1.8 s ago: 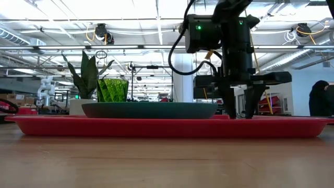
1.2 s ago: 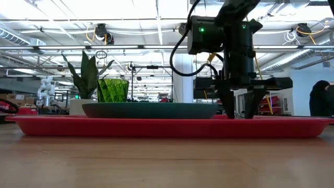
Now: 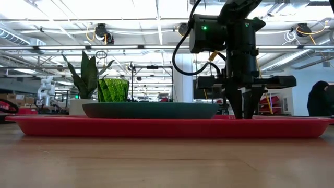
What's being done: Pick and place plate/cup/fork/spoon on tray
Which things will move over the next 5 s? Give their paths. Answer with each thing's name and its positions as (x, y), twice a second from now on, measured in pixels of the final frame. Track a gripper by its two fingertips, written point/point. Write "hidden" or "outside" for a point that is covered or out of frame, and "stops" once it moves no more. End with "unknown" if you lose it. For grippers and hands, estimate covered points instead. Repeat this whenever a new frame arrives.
robot's right gripper: (243, 126)/(245, 126) (235, 122)/(238, 122) (231, 122)/(234, 122) (231, 121)/(234, 122) (228, 121)/(235, 122) (228, 121)/(236, 122) (240, 114)/(249, 114) (251, 109)/(259, 109) (237, 114)/(246, 116) (235, 118)/(244, 119) (235, 118)/(244, 119)

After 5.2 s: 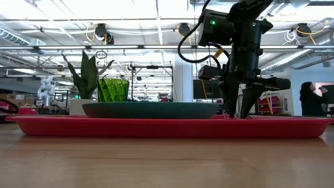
red tray: (172, 126) (172, 126) (172, 126) (172, 126) (172, 126) (167, 127) (164, 127) (162, 126) (157, 126) stops
dark green plate: (151, 111) (151, 111) (151, 111) (151, 111) (151, 111) (146, 111) (143, 111) (143, 111) (140, 111) stops
green textured cup: (113, 96) (113, 96) (113, 96) (113, 96) (113, 96) (112, 96) (110, 96) (109, 96) (106, 96) stops
fork with pink handle: (235, 120) (235, 120) (235, 120) (235, 120) (235, 120) (234, 120) (231, 120) (227, 120) (225, 119) (224, 116) (223, 114)
robot's right gripper: (235, 118)/(243, 119) (234, 118)/(243, 119) (234, 118)/(243, 119) (237, 119)/(246, 120) (238, 121)/(246, 122) (238, 127)/(246, 128) (232, 125)/(240, 126) (234, 125)/(237, 125) (228, 124)/(230, 124) (227, 123)/(229, 124) (215, 115)/(217, 115)

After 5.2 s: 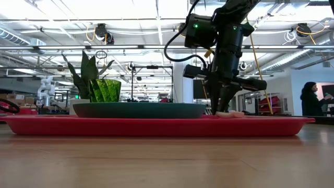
fork with pink handle: (223, 114) (223, 115) (222, 117) (221, 118) stops
robot's right gripper: (217, 115)/(219, 116) (218, 118)/(221, 118) (217, 119)/(220, 119) (220, 121)/(222, 121) (216, 121)/(219, 122) (214, 121)/(223, 123) (216, 118)/(226, 120) (232, 113)/(243, 114) (238, 115)/(248, 115) (242, 119)/(252, 119) (242, 122)/(252, 123)

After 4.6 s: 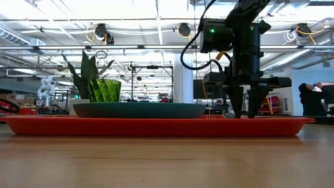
robot's right gripper: (242, 119)/(252, 119) (240, 122)/(251, 123) (235, 122)/(246, 123) (238, 122)/(248, 123) (237, 122)/(246, 122) (238, 122)/(240, 122) (239, 122)/(241, 122) (239, 122)/(243, 122) (233, 117)/(242, 118) (225, 87)/(234, 90) (231, 89)/(239, 92)

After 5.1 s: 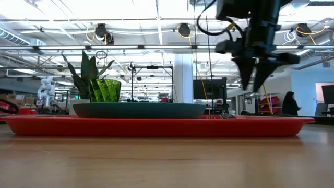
red tray: (156, 126) (156, 126) (156, 126) (156, 126) (156, 126) (156, 126) (158, 126) (164, 126) (170, 126) (177, 126) (176, 126)
dark green plate: (139, 111) (139, 111) (139, 111) (139, 111) (139, 111) (139, 111) (142, 111) (146, 111) (151, 111) (157, 111) (156, 111)
green textured cup: (105, 97) (105, 97) (105, 97) (105, 97) (105, 97) (105, 97) (106, 97) (108, 97) (111, 97) stops
fork with pink handle: (219, 120) (219, 120) (219, 120) (219, 120) (219, 120) (219, 120) (221, 120) (223, 120) (227, 120) (231, 120) (230, 120)
metal spoon: (229, 116) (229, 116) (229, 116) (229, 116) (229, 116) (229, 116) (230, 116) (232, 116) (235, 116) stops
robot's left gripper: outside (28, 37)/(28, 34) (1, 86)/(4, 85) outside (7, 108)/(7, 108) (35, 110)/(35, 110) (48, 118)/(48, 118) (47, 123)/(48, 123) (46, 120)/(46, 120) (41, 114)/(42, 114) (44, 114)/(45, 114)
robot's right gripper: (244, 90)/(252, 92) (260, 82)/(268, 83) (263, 82)/(270, 82) (263, 82)/(270, 82) (263, 82)/(269, 82) (264, 82)/(270, 82) (264, 82)/(270, 82) (264, 77)/(270, 77) (264, 74)/(270, 75) (295, 104)/(304, 104) (290, 117)/(299, 118)

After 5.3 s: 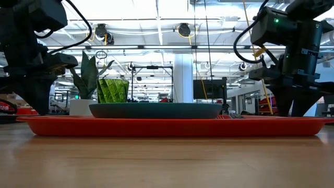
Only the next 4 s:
red tray: (175, 126) (174, 126) (171, 126) (169, 126) (169, 126) (171, 126) (172, 126) (173, 126) (175, 126)
dark green plate: (156, 111) (154, 111) (151, 111) (149, 111) (149, 111) (150, 111) (150, 111) (152, 111) (153, 111)
robot's left gripper: (45, 114)/(45, 114) (47, 113)/(47, 113) (55, 112)/(55, 112) (59, 111)/(59, 111) (57, 118)/(57, 118) (61, 121)/(61, 121) (64, 120)/(64, 120) (65, 120)/(65, 120) (62, 121)/(63, 121)
robot's right gripper: (283, 119)/(292, 121) (283, 119)/(287, 120) (288, 119)/(292, 120) (294, 118)/(297, 119) (295, 118)/(298, 120) (296, 119)/(300, 120) (299, 118)/(302, 119) (303, 120)/(306, 121) (302, 120)/(306, 121)

